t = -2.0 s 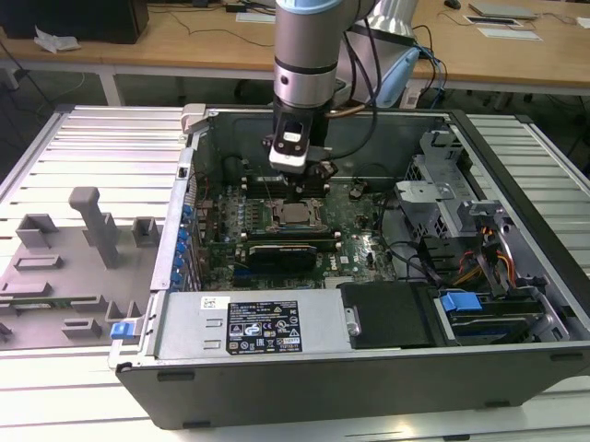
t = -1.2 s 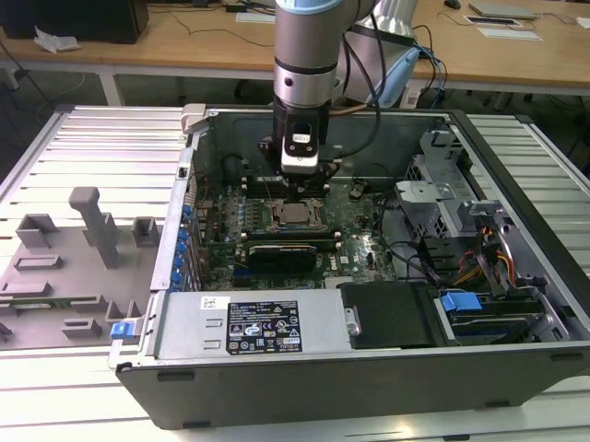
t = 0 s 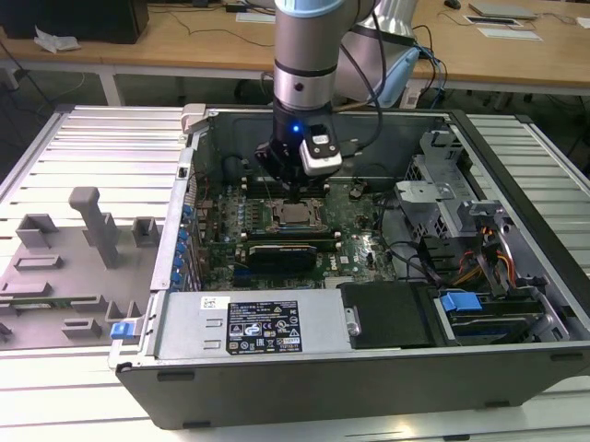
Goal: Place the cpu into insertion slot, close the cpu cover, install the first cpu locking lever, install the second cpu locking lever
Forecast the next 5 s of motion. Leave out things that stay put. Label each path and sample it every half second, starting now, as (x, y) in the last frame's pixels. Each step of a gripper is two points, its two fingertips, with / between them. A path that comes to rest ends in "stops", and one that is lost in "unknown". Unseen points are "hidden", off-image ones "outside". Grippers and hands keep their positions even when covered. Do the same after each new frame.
gripper: (295, 200)/(295, 200) (295, 201)/(295, 201) (295, 201)/(295, 201) (295, 201)/(295, 201) (295, 202)/(295, 202) (294, 204)/(294, 204) (291, 206)/(291, 206) (288, 209)/(288, 209) (285, 210)/(285, 210) stops

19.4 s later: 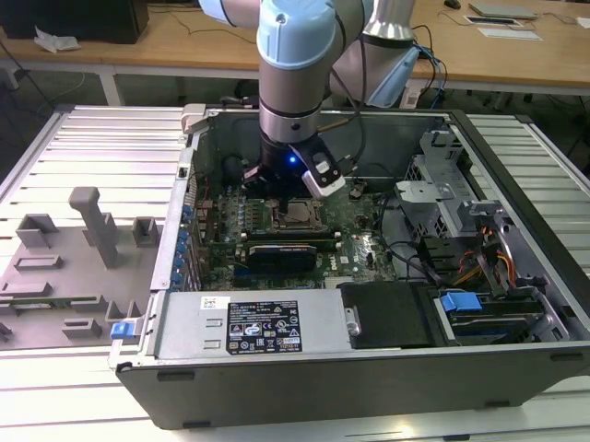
gripper: (283, 209)/(283, 209) (287, 209)/(286, 209) (289, 209)/(289, 209) (294, 209)/(294, 209) (294, 210)/(293, 210) (294, 209)/(293, 209) (294, 208)/(294, 208) (295, 208)/(294, 208) (300, 208)/(300, 208) stops

